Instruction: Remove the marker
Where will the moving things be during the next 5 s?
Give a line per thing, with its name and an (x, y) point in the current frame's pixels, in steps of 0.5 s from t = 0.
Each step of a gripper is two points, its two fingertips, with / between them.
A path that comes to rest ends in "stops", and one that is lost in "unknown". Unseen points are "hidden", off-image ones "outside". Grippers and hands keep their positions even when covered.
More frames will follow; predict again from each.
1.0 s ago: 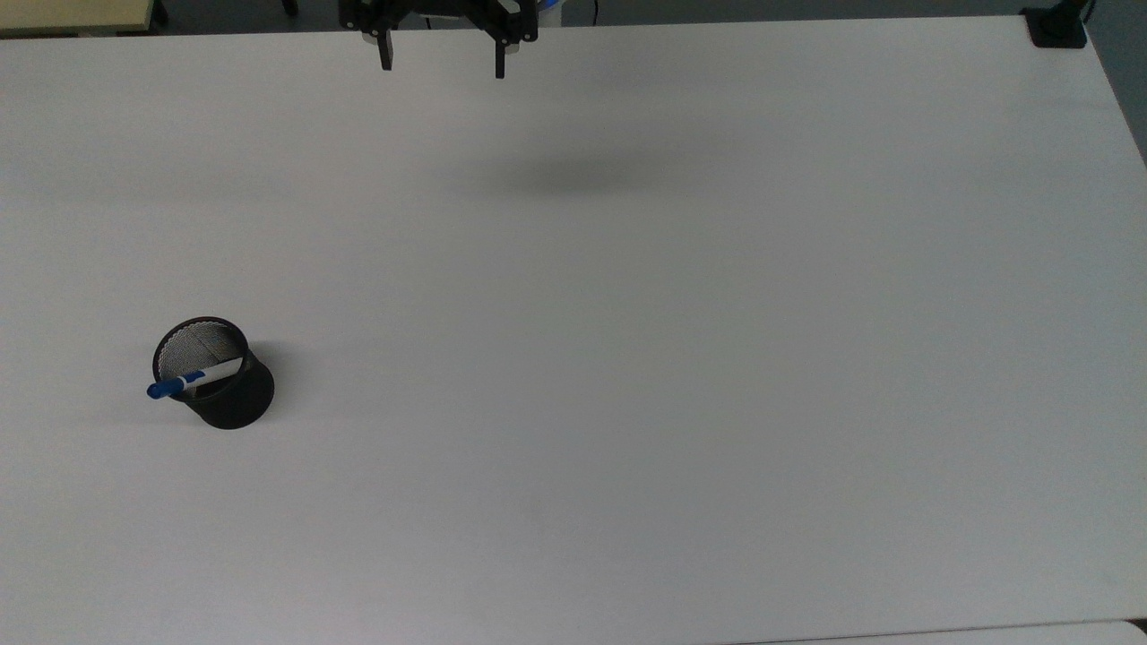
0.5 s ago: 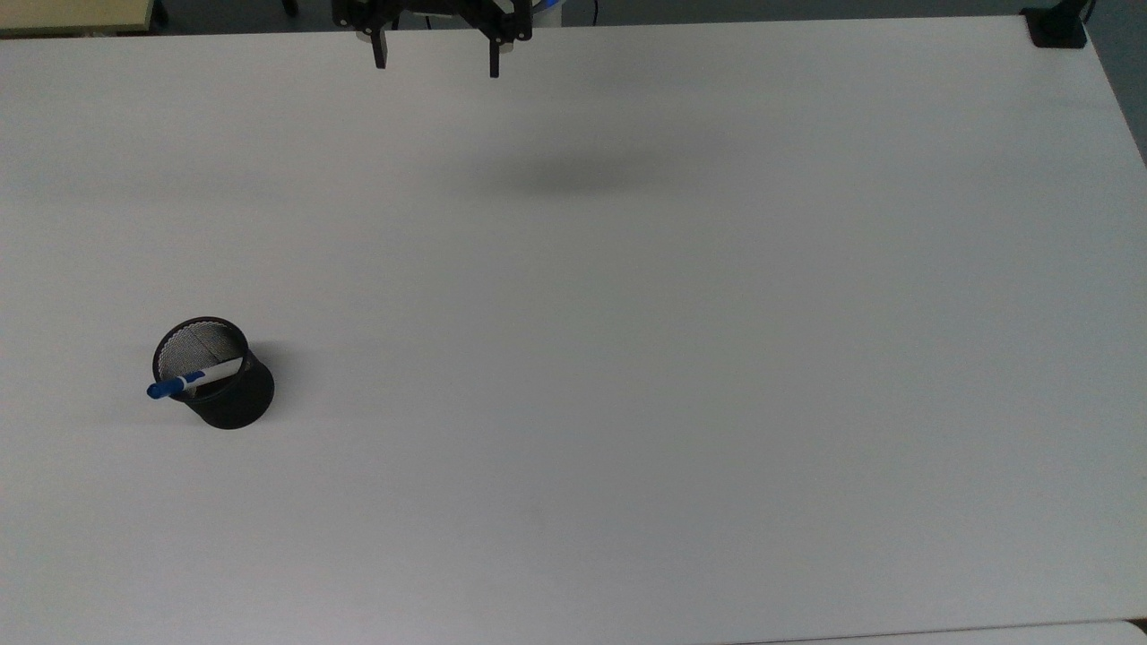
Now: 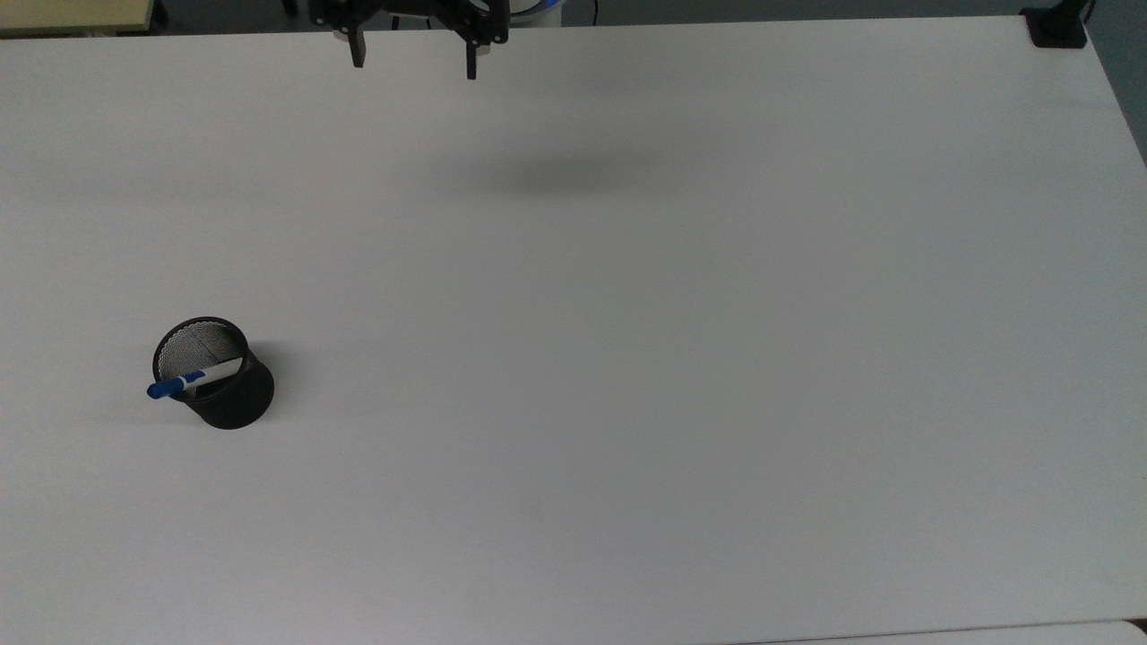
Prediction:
blue and white marker: (195, 378) (195, 378) (195, 378) (195, 378) (195, 378) (185, 378) (139, 342) (270, 326) (414, 306) (495, 304) (501, 315)
gripper: (364, 59)/(466, 70) (234, 159)/(333, 181) (115, 281)/(203, 314) (107, 361)/(173, 395) (141, 392)/(169, 406) (138, 397)/(154, 405) (60, 346)/(79, 354) (263, 351)/(283, 356) (440, 332)/(458, 333) (487, 351)/(505, 351) (459, 336)/(531, 336)

